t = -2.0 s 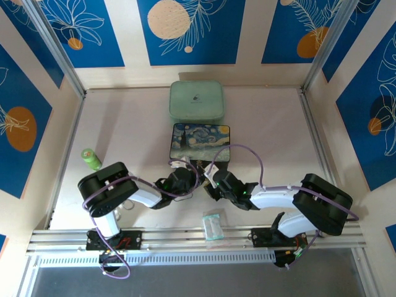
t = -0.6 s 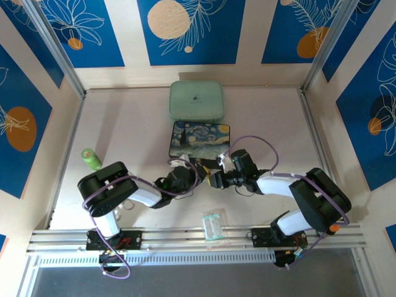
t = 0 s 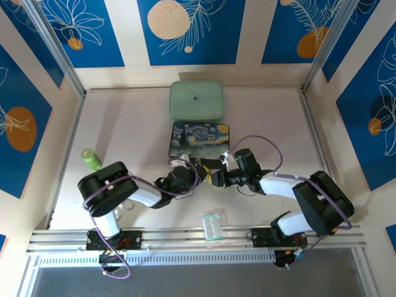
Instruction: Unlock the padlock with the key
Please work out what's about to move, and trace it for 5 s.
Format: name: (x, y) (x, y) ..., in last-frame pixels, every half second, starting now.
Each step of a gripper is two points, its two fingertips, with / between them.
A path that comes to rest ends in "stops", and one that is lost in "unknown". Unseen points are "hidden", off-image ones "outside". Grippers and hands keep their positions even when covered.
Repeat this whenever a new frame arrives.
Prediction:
Starry Night tin box: (199, 145) (199, 145) (197, 145) (193, 146) (189, 147) (190, 145) (189, 145) (188, 144) stops
robot's left gripper: (206, 171)/(207, 170) (206, 171)/(207, 170) (206, 173)/(206, 173) (202, 175)/(202, 175) (191, 176)/(192, 176) (189, 175)/(191, 174) (188, 175)/(191, 175) (186, 175)/(188, 175) (185, 176)/(188, 176) stops
robot's right gripper: (211, 178)/(216, 176) (212, 177)/(217, 176) (216, 173)/(221, 172) (214, 172)/(220, 170) (212, 171)/(219, 170) (212, 172)/(218, 171) (210, 172)/(217, 171) (207, 172)/(214, 171) (200, 173)/(207, 171) stops

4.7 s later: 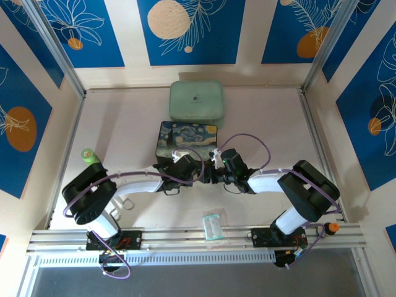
robot's left gripper: (183, 175)/(186, 176) (183, 175)/(187, 176) (179, 176)/(183, 177) (176, 176)/(180, 177) (173, 177)/(178, 178) (171, 180)/(175, 181) (172, 180)/(177, 182) (177, 182)/(181, 183) (179, 182)/(185, 184) (182, 182)/(190, 186) (175, 177)/(196, 184)

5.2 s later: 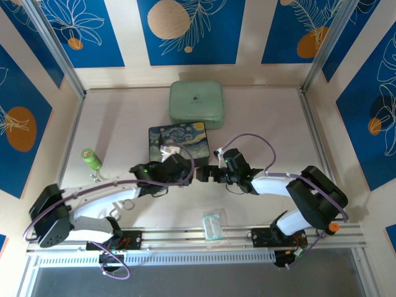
brass padlock with key: hidden (181, 171) hidden hidden (183, 173) (186, 176) (190, 178) (191, 177) (188, 177) (187, 175) (187, 173)
robot's left gripper: (164, 169)/(187, 172) (152, 170)/(172, 167) (150, 169)/(171, 166) (149, 170)/(170, 167) (152, 155)/(173, 160) (163, 151)/(177, 165) (166, 157)/(177, 171) (169, 159)/(176, 169) (171, 159)/(177, 168) (172, 159)/(178, 167) (174, 158)/(179, 166)
robot's right gripper: (197, 173)/(212, 173) (182, 181)/(196, 179) (179, 178)/(189, 176) (181, 179)/(186, 177) (182, 178)/(184, 178) (183, 177)/(185, 177) (190, 179)/(191, 179) (191, 178)/(192, 178) (188, 175)/(189, 176) (188, 173)/(189, 174) (188, 170)/(189, 171)

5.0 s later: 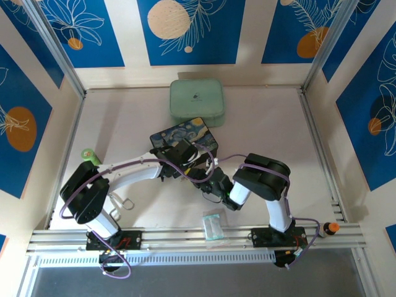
Starry Night tin box: (184, 145) (185, 144) (185, 144) (185, 143) (184, 143) (184, 143) (184, 143) (180, 143) (176, 143) (175, 142) (172, 140)
brass padlock with key: (187, 173) (189, 171) (189, 170) (191, 169) (193, 167) (197, 165) (203, 162) (206, 168) (211, 173) (219, 177) (224, 178)
robot's left gripper: (174, 158)/(179, 166) (176, 156)/(181, 165) (176, 156)/(181, 164) (176, 156)/(182, 164) (176, 156)/(181, 164) (177, 156)/(182, 164) (176, 155)/(182, 164) (168, 153)/(181, 169) (159, 154)/(177, 168) (149, 155)/(169, 165) (136, 160)/(157, 165)
robot's right gripper: (188, 170)/(189, 171) (190, 167)/(190, 168) (190, 167)/(191, 168) (190, 165)/(190, 166) (194, 161)/(194, 162) (196, 160)/(196, 161) (205, 156)/(205, 157) (205, 164)/(206, 165) (212, 172)/(213, 173) (220, 178)/(224, 180) (224, 179)/(230, 180)

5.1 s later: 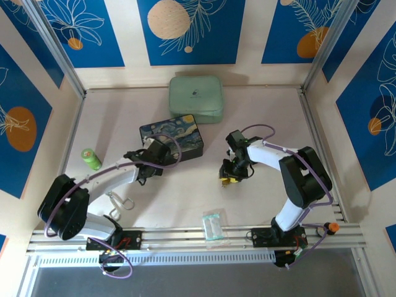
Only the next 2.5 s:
robot's left gripper: (132, 159)/(154, 164) (123, 155)/(145, 156) (123, 153)/(146, 152) (122, 149)/(145, 150) (117, 142)/(140, 144) (112, 143)/(135, 142)
robot's right gripper: (224, 179)/(231, 180) (225, 178)/(234, 179) (222, 171)/(238, 174) (234, 143)/(251, 146) (253, 134)/(271, 135) (255, 141)/(273, 141)

